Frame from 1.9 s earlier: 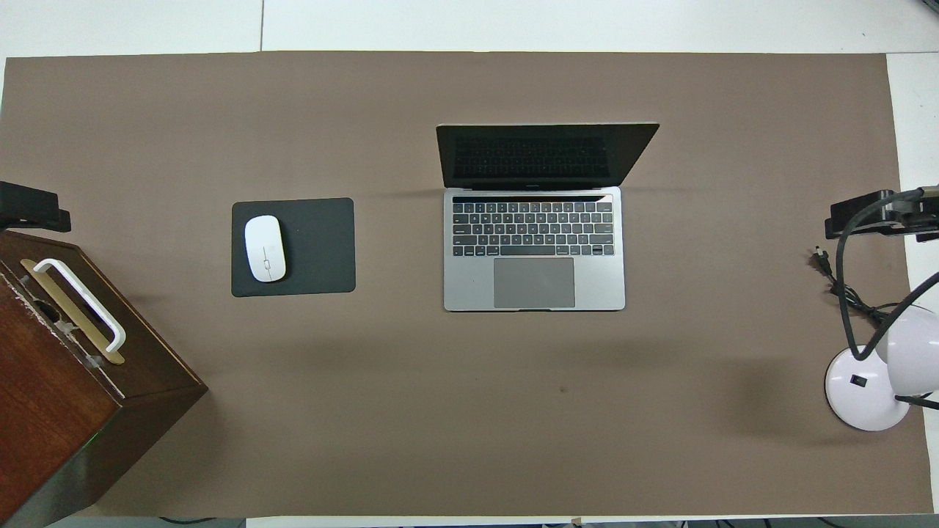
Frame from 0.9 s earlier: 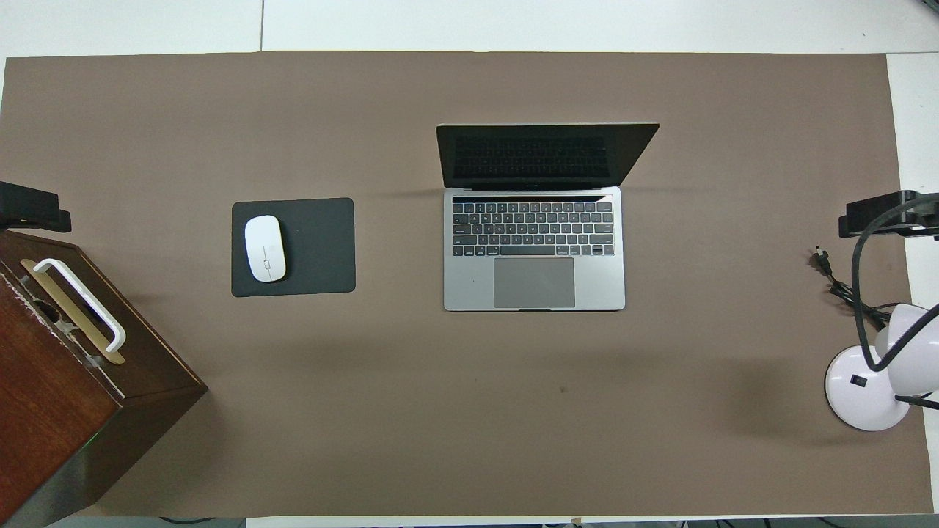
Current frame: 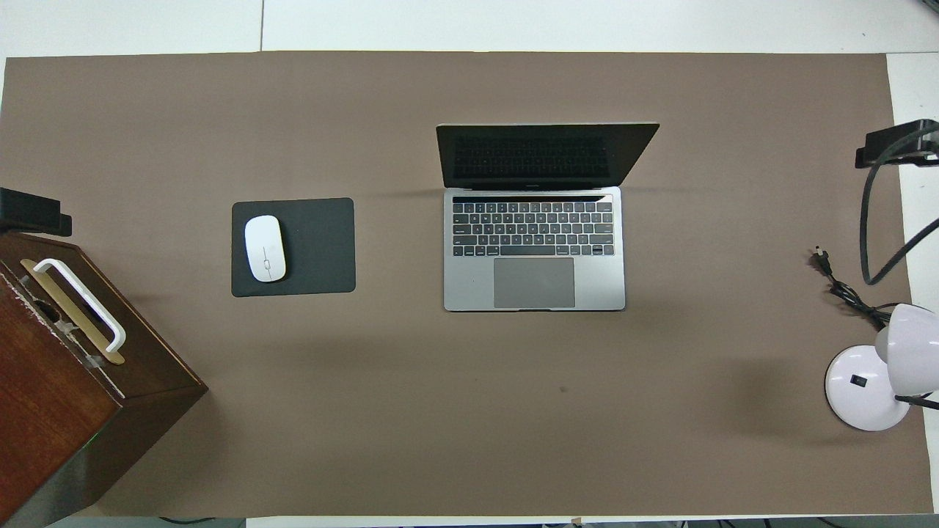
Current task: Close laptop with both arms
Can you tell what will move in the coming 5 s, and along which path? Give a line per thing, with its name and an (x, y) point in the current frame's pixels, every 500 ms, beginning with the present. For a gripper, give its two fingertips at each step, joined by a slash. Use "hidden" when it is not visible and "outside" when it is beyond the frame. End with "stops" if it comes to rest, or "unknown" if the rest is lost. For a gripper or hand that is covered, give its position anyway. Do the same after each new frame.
robot's left gripper: (59, 225)/outside (59, 225)/outside (55, 227)/outside (39, 202)/(38, 202) (152, 198)/(151, 198) (266, 244)/(266, 244) (356, 272)/(356, 271) (417, 276)/(417, 276) (440, 280)/(440, 280) (461, 277)/(460, 277) (459, 278)/(459, 278)
robot's right gripper: outside/(861, 158) (882, 83)/(849, 81) (807, 55)/(806, 55) (749, 39)/(748, 39) (689, 47)/(689, 47) (638, 59)/(638, 59) (621, 87)/(620, 87) (590, 104)/(590, 104) (577, 109)/(577, 109) (559, 113)/(558, 113) (557, 114)/(556, 113)

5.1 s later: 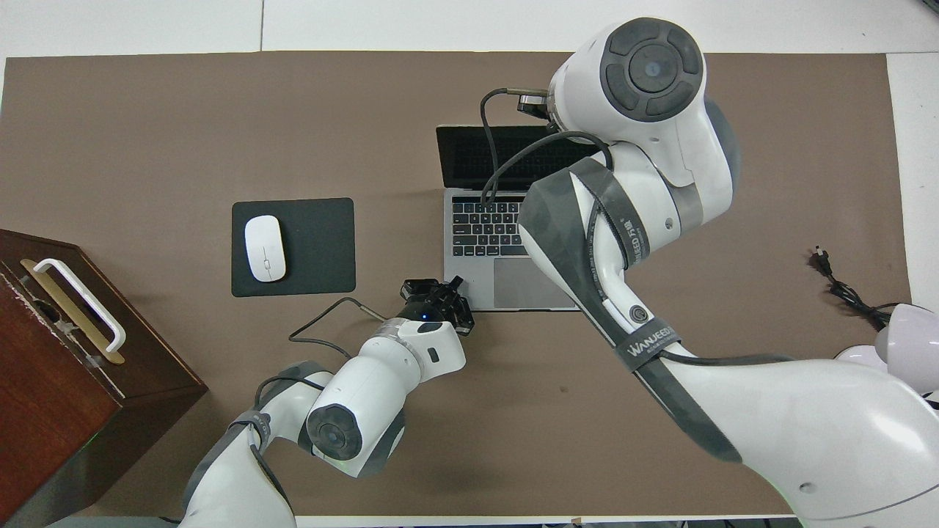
silver laptop: (538, 216) (538, 217) (538, 221) (537, 241) stops
robot's right gripper: (557, 114)/(556, 114) (557, 116)/(556, 116) (558, 124)/(558, 124) (557, 169)/(557, 168) (557, 212)/(557, 212) (550, 238)/(549, 238) (553, 257)/(552, 257) (561, 277)/(561, 277) stops

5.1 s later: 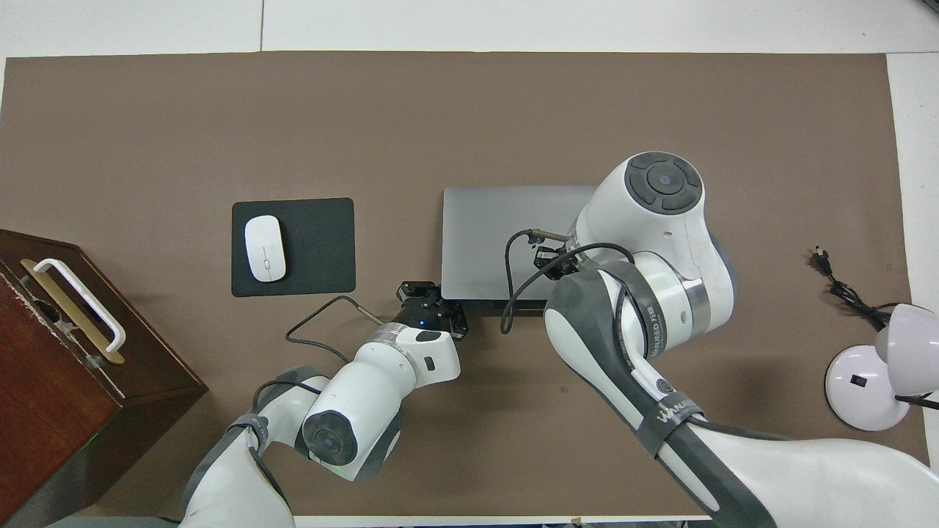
robot's left gripper: (454, 281)/(454, 281) (454, 281)/(454, 281) (454, 281)/(454, 281) (454, 281)/(454, 281) (454, 281)/(454, 281) (454, 281)/(454, 281) (454, 281)/(453, 281) (443, 284)/(443, 284) (405, 316)/(404, 316) (314, 320)/(313, 320) (217, 294)/(215, 294)
robot's right gripper: (562, 283)/(562, 283) (562, 282)/(561, 281) (561, 281)/(560, 281) (560, 281)/(560, 281) (560, 280)/(560, 280) (603, 234)/(602, 233) (735, 126)/(725, 123) (832, 134)/(761, 127) (875, 220)/(796, 213) (857, 227)/(781, 220) (857, 230)/(781, 223)

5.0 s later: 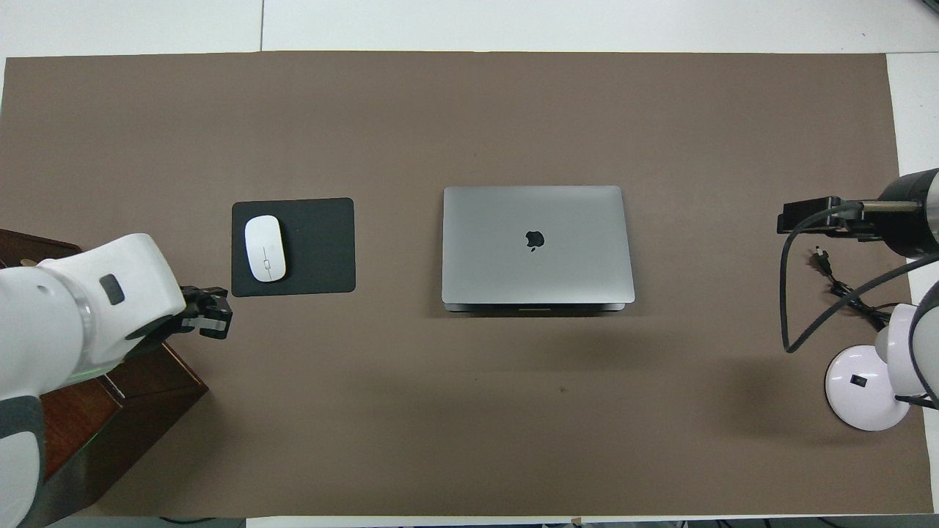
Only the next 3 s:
robot's left gripper: (217, 294)/(215, 294) (162, 283)/(117, 276) (132, 269)/(52, 264) (92, 244)/(8, 247) (59, 226)/outside (84, 243)/(3, 249) (89, 243)/(8, 248)
robot's right gripper: (857, 230)/(781, 223) (884, 227)/(804, 220) (914, 212)/(827, 209) (927, 203)/(837, 202) (932, 204)/(842, 201) (929, 200)/(839, 201) (916, 220)/(828, 222)

